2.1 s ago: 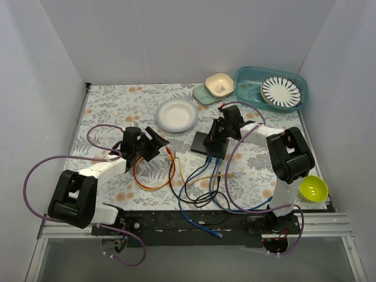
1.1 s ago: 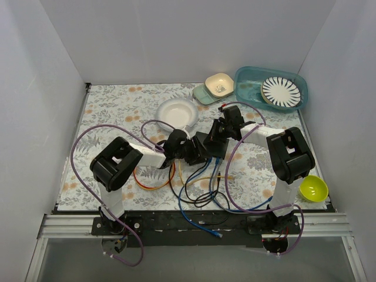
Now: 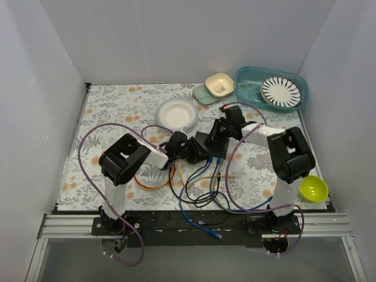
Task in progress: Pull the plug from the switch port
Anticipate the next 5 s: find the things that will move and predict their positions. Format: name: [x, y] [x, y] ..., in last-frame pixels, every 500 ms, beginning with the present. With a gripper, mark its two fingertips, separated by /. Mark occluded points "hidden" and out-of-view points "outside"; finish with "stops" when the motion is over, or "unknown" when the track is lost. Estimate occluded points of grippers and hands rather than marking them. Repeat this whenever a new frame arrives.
robot's left gripper: [207, 157]/[210, 154] [209, 156]/[210, 155] [206, 160]/[208, 159] [166, 155]/[170, 149] [182, 147]/[190, 139] [211, 160]/[217, 156] [211, 158]/[217, 154] [212, 157]/[215, 154] [214, 155]/[217, 153] [214, 155]/[215, 154] [206, 160]/[208, 158]
robot's right gripper: [206, 142]/[206, 142] [206, 142]/[206, 142] [207, 142]/[207, 142] [207, 141]/[207, 141] [207, 141]/[207, 141] [207, 141]/[207, 141] [208, 141]/[208, 141] [208, 140]/[208, 140] [209, 139]/[209, 139] [212, 141]/[212, 141] [216, 144]/[216, 144]

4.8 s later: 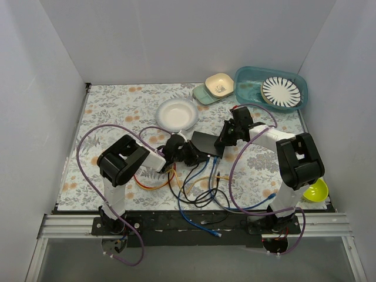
robot's left gripper: [207, 159]/[208, 158] [207, 159]/[212, 155] [207, 159]/[209, 158] [207, 159]/[208, 157] [205, 159]/[206, 158] [201, 167]/[202, 166] [198, 164]/[204, 161] [194, 139]/[201, 135] [202, 140]/[208, 136] [201, 143]/[206, 140] [201, 144]/[206, 140]
robot's right gripper: [216, 143]/[216, 143] [216, 145]/[216, 145] [216, 145]/[216, 145] [211, 155]/[211, 155] [208, 159]/[208, 159] [207, 158]/[207, 158] [211, 152]/[211, 152] [223, 161]/[228, 163] [214, 153]/[219, 156] [216, 153]/[218, 154] [217, 151]/[219, 153]

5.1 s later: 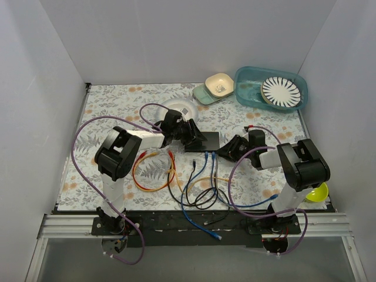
robot's right gripper: [217, 151]/[219, 153] [218, 153]/[218, 153] [217, 160]/[217, 160] [233, 155]/[238, 159] [213, 150]/[218, 152] [211, 151]/[214, 153] [211, 149]/[213, 152] [211, 150]/[211, 151] [208, 156]/[208, 156] [226, 159]/[226, 159] [206, 144]/[211, 145]

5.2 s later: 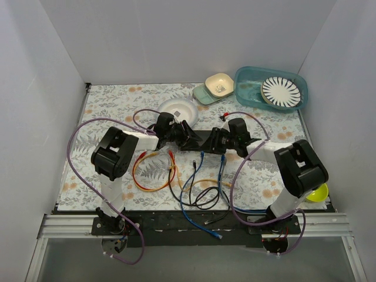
black cable: [199, 193] [199, 193] [199, 193] [199, 193] [199, 193] [199, 193] [199, 193] [199, 193] [199, 193] [197, 194] [176, 193]
blue ethernet cable: [196, 195] [196, 195] [196, 195] [196, 195] [196, 195] [197, 200] [204, 197] [205, 198] [205, 198] [204, 201] [189, 201]
blue ethernet cable: [238, 193] [238, 193] [238, 193] [238, 193] [236, 193] [236, 193] [237, 193] [237, 193] [237, 193] [234, 196] [209, 193]
grey ethernet cable: [236, 195] [236, 195] [236, 195] [236, 195] [236, 195] [236, 195] [236, 195] [236, 195] [236, 195] [233, 198] [209, 194]
red ethernet cable: [154, 173] [154, 173] [154, 173] [154, 173] [154, 173] [154, 173] [154, 173] [154, 173] [154, 173] [154, 173] [140, 174]
yellow ethernet cable: [179, 177] [179, 177] [179, 177] [179, 177] [179, 177] [179, 177] [179, 179] [179, 179] [179, 179] [178, 179] [158, 179]
robot's left gripper: [197, 144]/[201, 140] [196, 145]/[200, 140] [196, 145]/[200, 141] [195, 145]/[200, 141] [194, 146]/[198, 142] [194, 152]/[198, 148] [191, 150]/[196, 146] [180, 138]/[187, 133] [216, 158]/[224, 157] [228, 197]/[235, 198] [187, 178]/[191, 175]
robot's right gripper: [200, 148]/[204, 150] [199, 153]/[203, 155] [202, 150]/[204, 152] [203, 148]/[204, 151] [200, 148]/[200, 149] [200, 156]/[200, 156] [216, 148]/[216, 148] [225, 135]/[230, 136] [243, 136]/[248, 137] [250, 144]/[254, 145] [248, 149]/[252, 150]

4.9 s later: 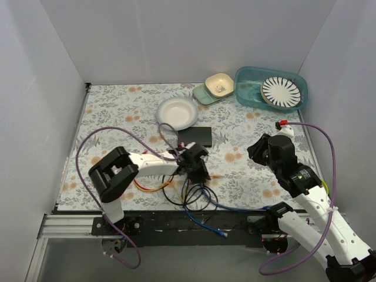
black network switch: [194, 137] [194, 137] [194, 137] [194, 137] [194, 137] [194, 137] [194, 137] [194, 137] [194, 138] [193, 157] [193, 172]
black cable: [191, 196] [137, 186] [114, 183] [113, 183] [113, 183] [108, 185] [102, 187] [95, 189] [94, 190] [94, 190] [97, 189]
blue ethernet cable: [201, 206] [153, 189] [126, 175] [125, 175] [125, 175] [114, 178] [108, 181] [105, 182] [105, 182] [105, 180] [106, 179]
blue ethernet cable: [226, 199] [161, 179] [123, 169] [121, 167] [120, 167] [102, 169] [93, 171] [91, 175] [90, 175] [92, 172] [92, 170]
grey ethernet cable: [226, 200] [163, 179] [125, 169] [121, 167] [121, 167] [108, 164] [99, 165] [94, 170] [94, 170] [96, 167] [99, 165]
red ethernet cable: [153, 173] [106, 178] [70, 179] [73, 185] [72, 190] stops
yellow ethernet cable: [173, 179] [115, 180] [81, 182] [76, 188] [74, 192] [73, 192] [73, 194] [73, 195] [73, 195] [74, 192] [77, 188]
robot's left gripper: [203, 182]/[207, 180] [134, 169]/[136, 163] [94, 169]/[95, 164] [165, 150]/[169, 147] [161, 167]/[162, 166] [119, 160]/[120, 157] [149, 139]/[151, 136] [164, 143]/[165, 141] [176, 136]/[177, 135] [175, 153]/[175, 152] [171, 177]/[172, 175]
robot's right gripper: [249, 148]/[253, 149] [246, 149]/[249, 150] [245, 150]/[248, 151] [239, 152]/[242, 153] [235, 151]/[239, 152] [235, 150]/[239, 150] [226, 145]/[226, 145] [221, 141]/[221, 141] [212, 134]/[212, 134] [211, 157]/[211, 157] [215, 177]/[215, 177]

